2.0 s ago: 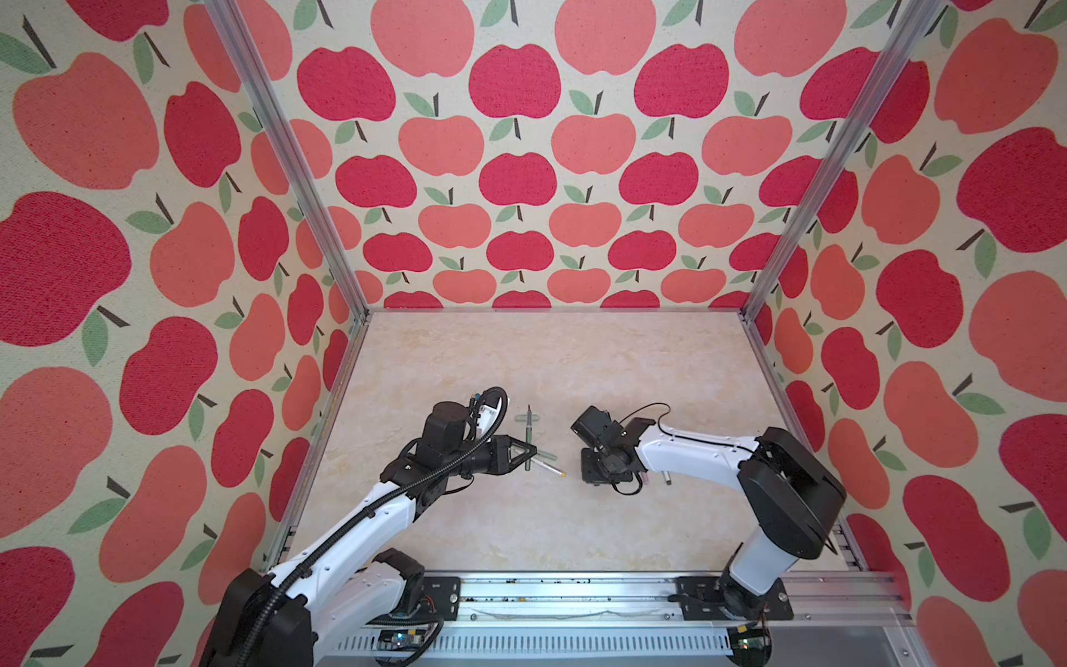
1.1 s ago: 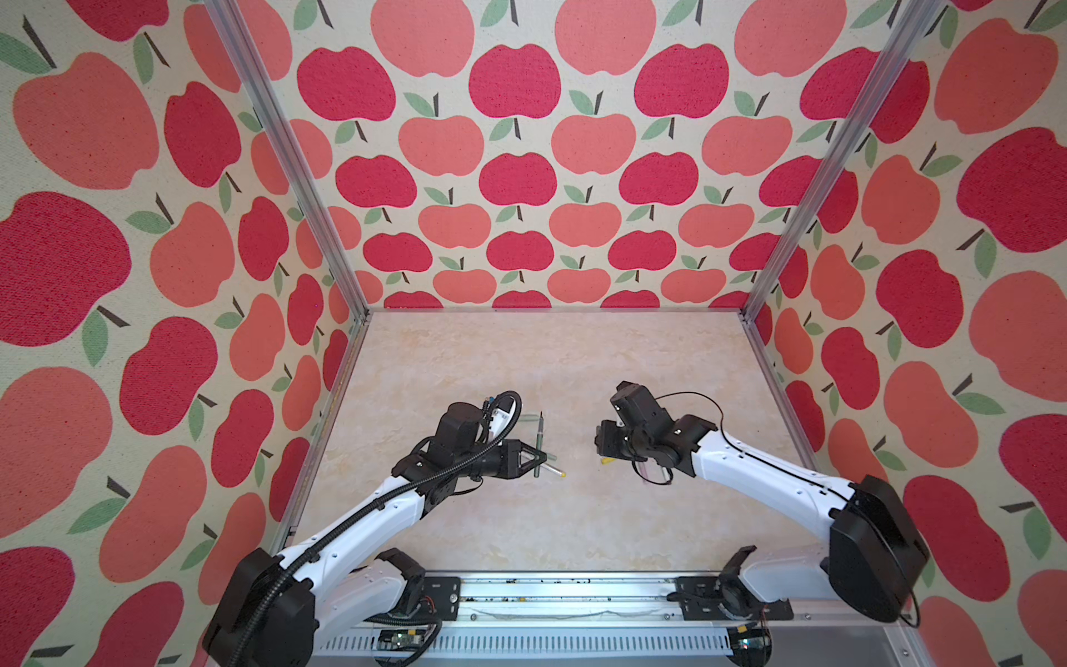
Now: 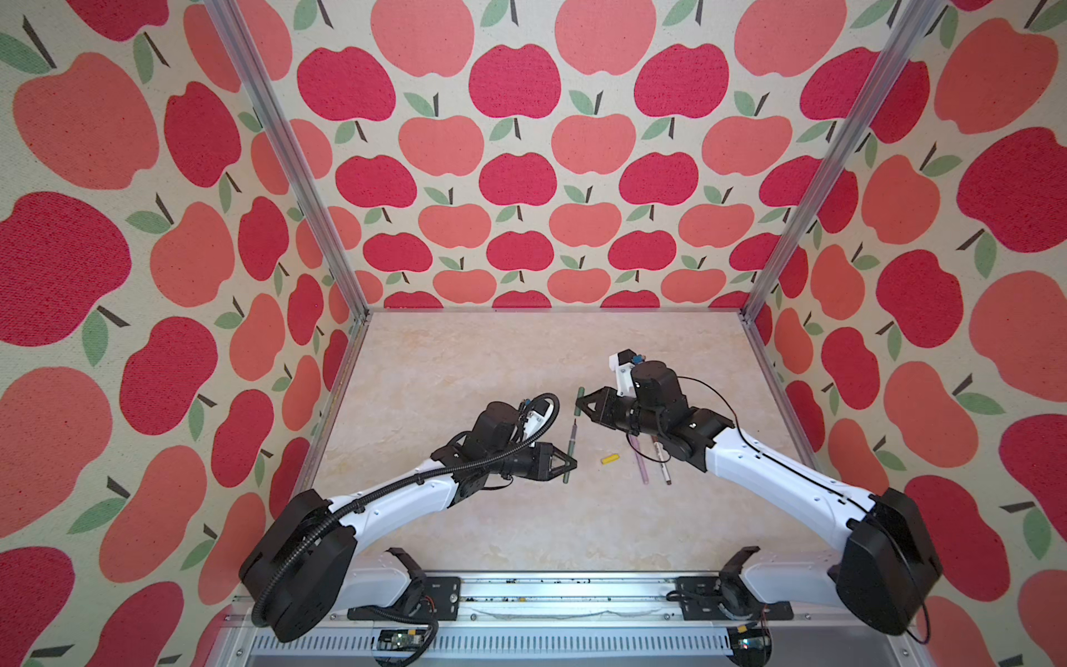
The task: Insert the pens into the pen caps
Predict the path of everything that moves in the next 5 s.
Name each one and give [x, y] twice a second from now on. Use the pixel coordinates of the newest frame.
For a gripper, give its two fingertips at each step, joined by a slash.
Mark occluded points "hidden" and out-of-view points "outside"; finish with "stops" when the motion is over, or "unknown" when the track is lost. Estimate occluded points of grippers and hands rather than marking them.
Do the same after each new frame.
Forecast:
dark green pen cap: [579, 402] [577, 402] [575, 405] [575, 409] [574, 410] [572, 416] [570, 422] [565, 419] [562, 419] stops
robot's left gripper: [572, 464]/[576, 465] [572, 463]/[576, 463] [572, 462]/[575, 462] [572, 462]/[576, 462] [572, 464]/[575, 464] [571, 460]/[574, 460] [569, 461]/[572, 462] [563, 459]/[567, 460] [558, 457]/[562, 458] [557, 455]/[561, 456] [553, 448]/[557, 449]
robot's right gripper: [578, 402]/[580, 403] [576, 402]/[578, 403] [574, 407]/[577, 408] [573, 410]/[576, 411] [572, 413]/[575, 413] [571, 421]/[574, 422] [569, 425]/[571, 425] [564, 415]/[578, 416] [559, 408]/[576, 410] [555, 410]/[563, 410] [551, 407]/[556, 407]

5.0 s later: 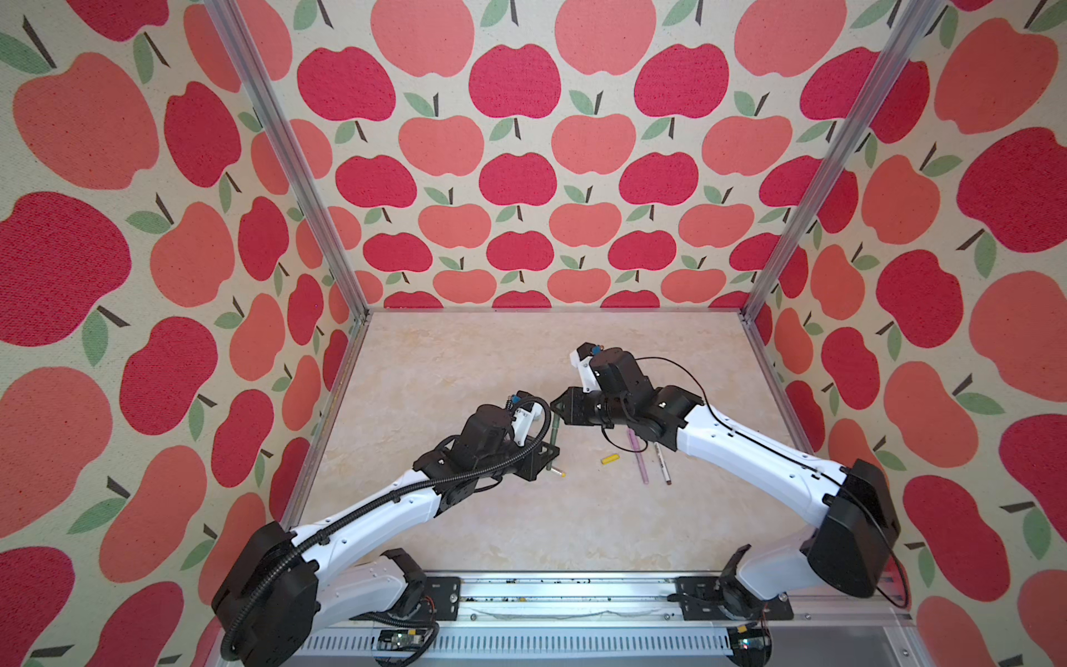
dark green pen: [552, 440] [542, 424] [536, 424] [530, 416] [511, 428] [513, 444] [523, 452] [528, 455] stops
dark green pen cap: [557, 414] [545, 397] [540, 398] [533, 387] [510, 401] [512, 417] [524, 426] [530, 429] stops
robot's left gripper: [553, 448]/[557, 449] [543, 430]/[546, 431] [535, 430]/[539, 430] [536, 425]/[539, 426] [513, 436]/[517, 436] [515, 456]/[520, 455] [527, 465]/[531, 464] stops
robot's right gripper: [551, 407]/[556, 407] [541, 393]/[545, 394] [533, 395]/[537, 396] [536, 397]/[542, 398] [571, 415]/[582, 415] [592, 462]/[608, 462] [586, 456]/[601, 446] [594, 466]/[606, 452] [594, 465]/[607, 452] [596, 469]/[610, 457] [600, 470]/[611, 461]

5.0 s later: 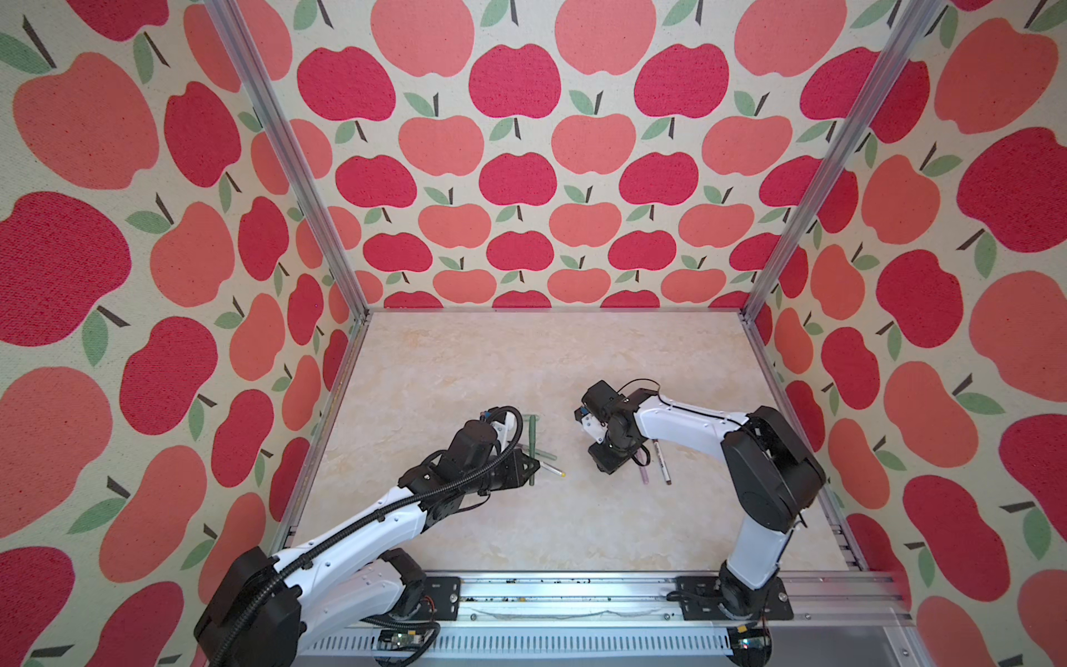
dark green pen: [532, 455] [532, 455] [550, 451] [570, 447] [611, 449] [623, 460] [623, 460] [619, 459] [619, 463] stops
dark green pen cap: [532, 429] [532, 429] [551, 424] [571, 421] [603, 427] hidden hidden hidden hidden hidden hidden
robot's left gripper: [534, 466]/[538, 465] [534, 465]/[538, 464] [538, 465]/[542, 464] [572, 455]/[576, 455] [615, 465]/[620, 463] [625, 472]/[630, 469] [624, 473]/[629, 470] [617, 467]/[622, 465] [615, 475]/[620, 473] stops
robot's right gripper: [600, 470]/[611, 461] [604, 467]/[609, 464] [610, 460]/[615, 459] [630, 435]/[635, 435] [675, 424]/[680, 424] [686, 425]/[691, 425] stops

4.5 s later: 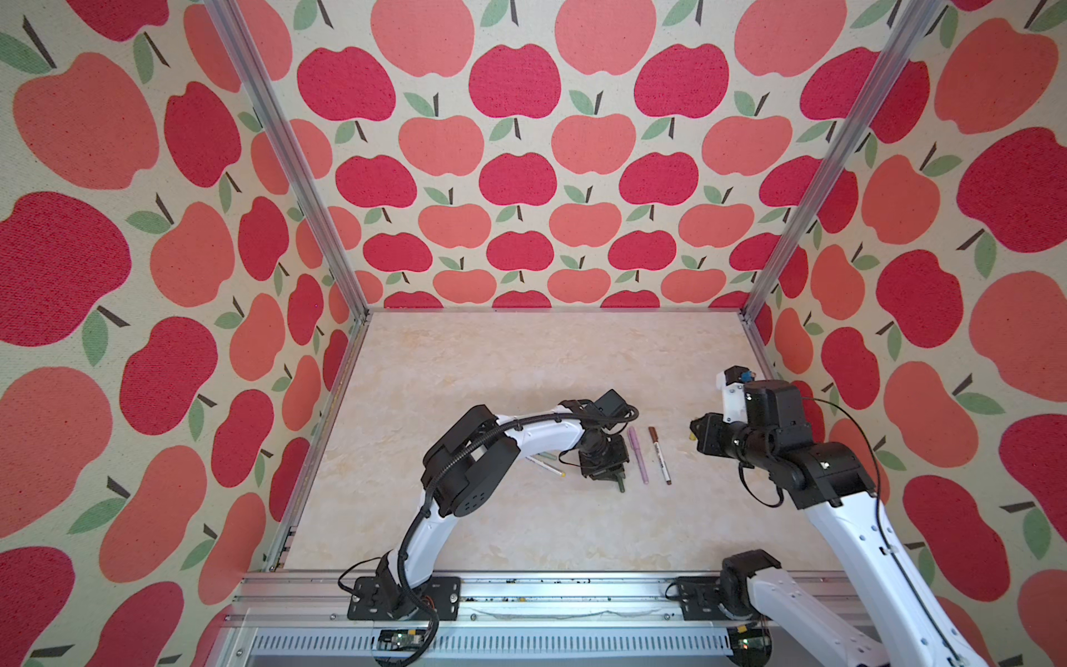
robot's left gripper: [617, 480]/[625, 477] [614, 479]/[624, 476] [613, 476]/[624, 473] [614, 466]/[631, 466] [615, 463]/[624, 463] [615, 461]/[621, 461] [616, 460]/[621, 459] [615, 459]/[620, 458] [611, 456]/[616, 455] [607, 455]/[618, 453] [589, 440]/[603, 439]

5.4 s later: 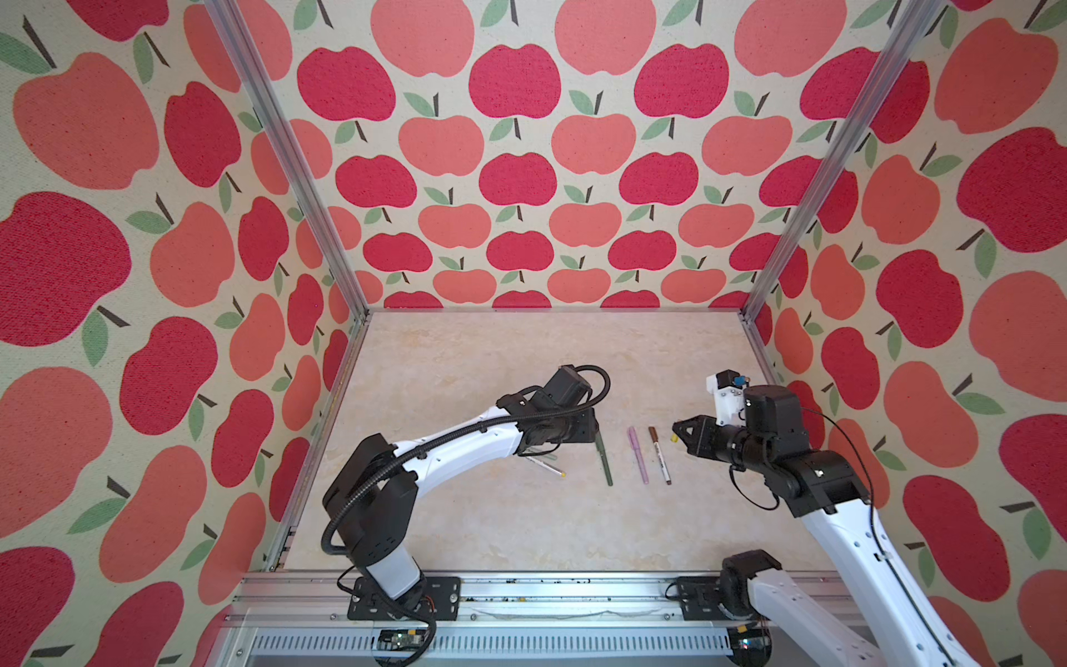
yellow pen cap: [677, 439] [627, 432] [597, 428] [579, 423] [579, 425] [579, 455] stops
robot's left gripper: [577, 427]/[598, 427] [549, 422]/[570, 422] [567, 430]/[581, 437] [568, 428]/[580, 434] [528, 433]/[546, 434] [467, 457]/[491, 442] [458, 461]/[482, 440] [452, 457]/[476, 435] stops
robot's right gripper: [674, 427]/[678, 427] [627, 423]/[629, 424] [588, 426]/[590, 427] [573, 416]/[575, 417] [578, 417]/[581, 417] [574, 453]/[578, 453] [571, 459]/[579, 456] [545, 461]/[554, 456] [541, 470]/[549, 464] [526, 468]/[531, 465] [520, 468]/[522, 467]

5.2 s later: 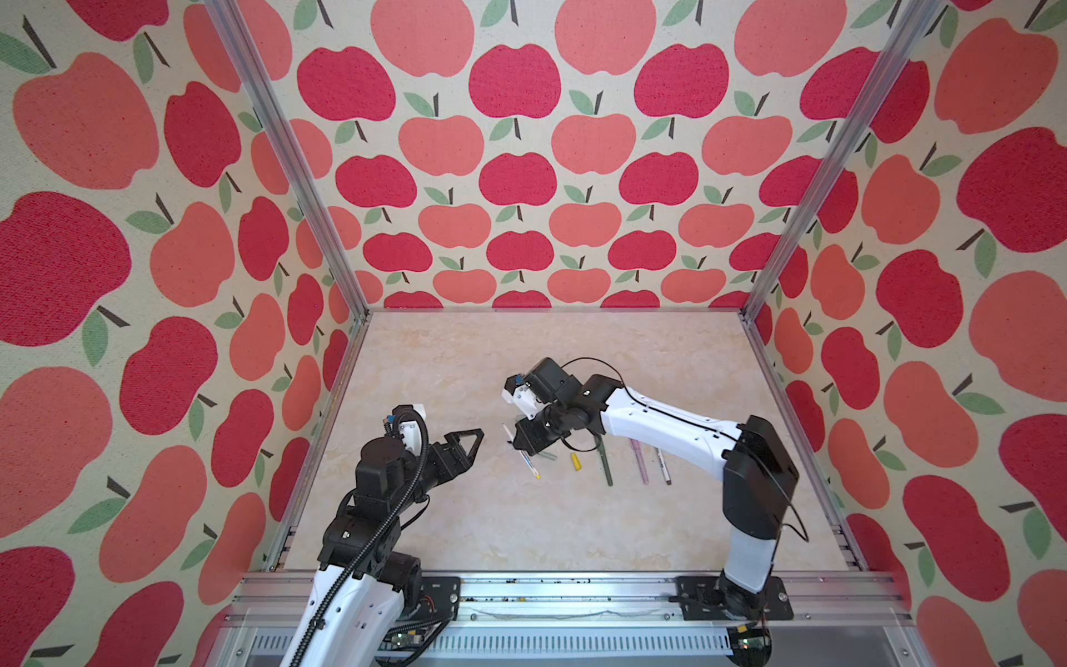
white pen with yellow end: [520, 450] [525, 430] [518, 427] [521, 427] [510, 427] [498, 428] stops
robot's left gripper: [457, 445]/[481, 433] [503, 442]/[522, 444] [526, 441]/[536, 443] [527, 436]/[529, 436] [514, 436]/[517, 436] [503, 437]/[507, 437] stops
robot's right gripper: [516, 446]/[518, 444] [521, 423]/[523, 422] [517, 420]/[519, 420] [518, 417]/[520, 417] [533, 418]/[545, 417] [546, 464]/[572, 474] [548, 466]/[571, 483] [550, 454]/[572, 471] [561, 447]/[584, 460] [561, 447]/[576, 452] [567, 449]/[571, 450]

